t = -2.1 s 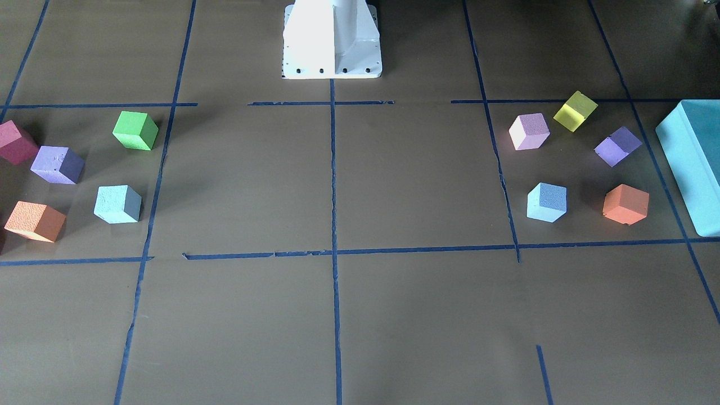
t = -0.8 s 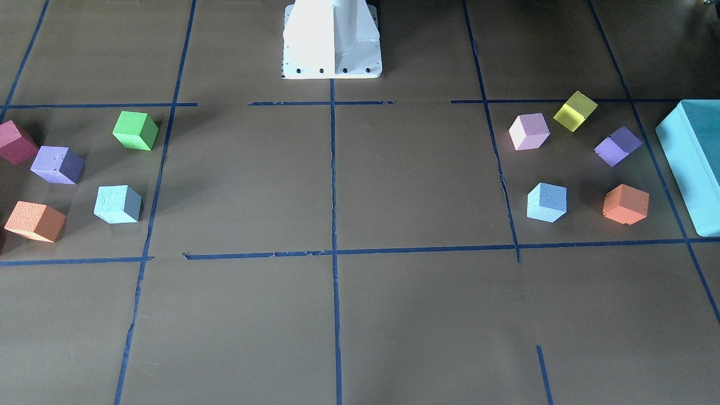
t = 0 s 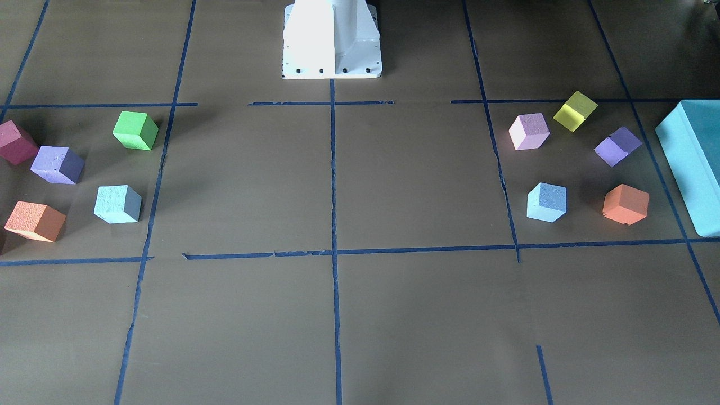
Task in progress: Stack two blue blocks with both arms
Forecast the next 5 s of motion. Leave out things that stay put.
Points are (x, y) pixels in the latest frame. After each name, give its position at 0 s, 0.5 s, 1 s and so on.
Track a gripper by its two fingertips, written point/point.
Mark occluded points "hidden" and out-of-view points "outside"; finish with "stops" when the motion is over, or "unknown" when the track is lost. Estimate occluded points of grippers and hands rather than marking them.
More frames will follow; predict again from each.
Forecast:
light blue block: (117, 204) (117, 204) (117, 204) (117, 204) (117, 204) (117, 204) (163, 195) (227, 187) (277, 190) (328, 192) (340, 192)
robot's right gripper: outside outside (75, 197)/(28, 201) (113, 196)/(69, 202) (134, 199)/(92, 206) (137, 203)/(97, 209) (152, 202)/(125, 206) (258, 180)/(231, 180) (346, 189)/(322, 187) (353, 196)/(330, 193) (355, 195)/(325, 191)

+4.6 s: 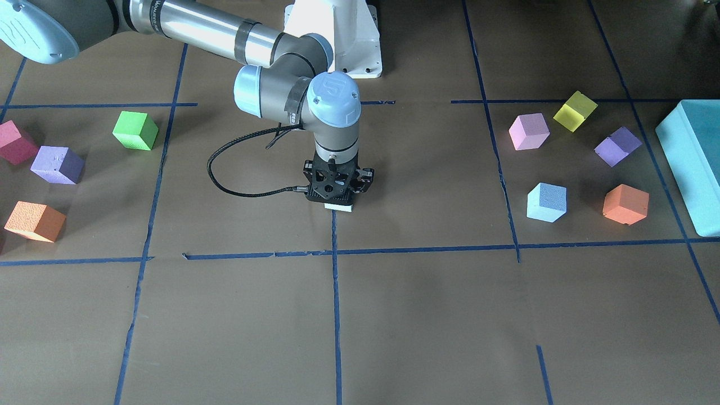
light blue block: (547, 202) (547, 202) (547, 202) (547, 202) (547, 202) (547, 202) (547, 202) (547, 202) (547, 202) (527, 195) (504, 186)
robot's left gripper: outside outside outside (713, 118)/(667, 111) (617, 144)/(572, 138) (585, 176)/(543, 171) (571, 197)/(531, 192) (567, 202)/(528, 197) (559, 204)/(527, 200) (550, 198)/(527, 195) (528, 184)/(503, 182)
robot's right gripper: (352, 196)/(329, 193) (359, 194)/(322, 190) (354, 194)/(309, 189) (269, 190)/(214, 188) (114, 203)/(49, 207) (8, 207)/outside outside outside outside outside outside

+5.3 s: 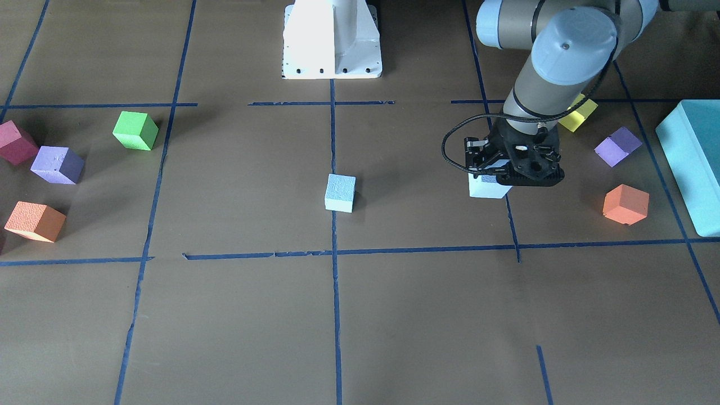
light blue block: (489, 180) (438, 174) (386, 168) (352, 170) (340, 178) stops
robot's left gripper: (502, 176)/(475, 175) (447, 168)/(421, 168) (387, 162)/(362, 161) (361, 168)/(336, 166) (353, 175)/(329, 173) (352, 181)/(328, 179) (352, 185)/(328, 183) (354, 185)/(328, 183) (358, 181)/(317, 176) (356, 168)/(312, 164) (400, 154)/(352, 149)

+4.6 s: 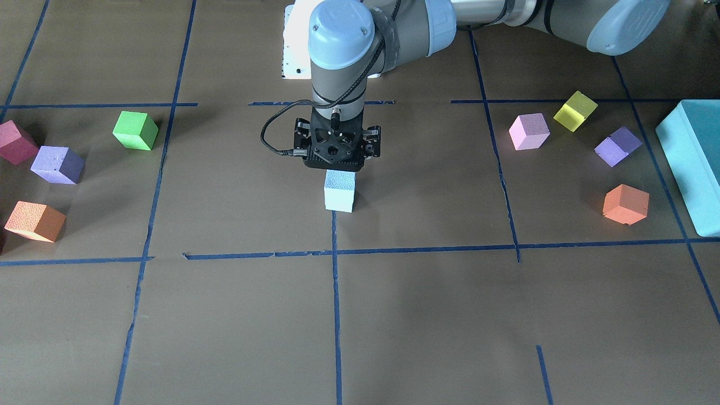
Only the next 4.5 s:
robot's left gripper: (359, 164)/(314, 159) (424, 155)/(376, 150) (563, 173)/(511, 164) outside/(666, 173) outside outside outside stops

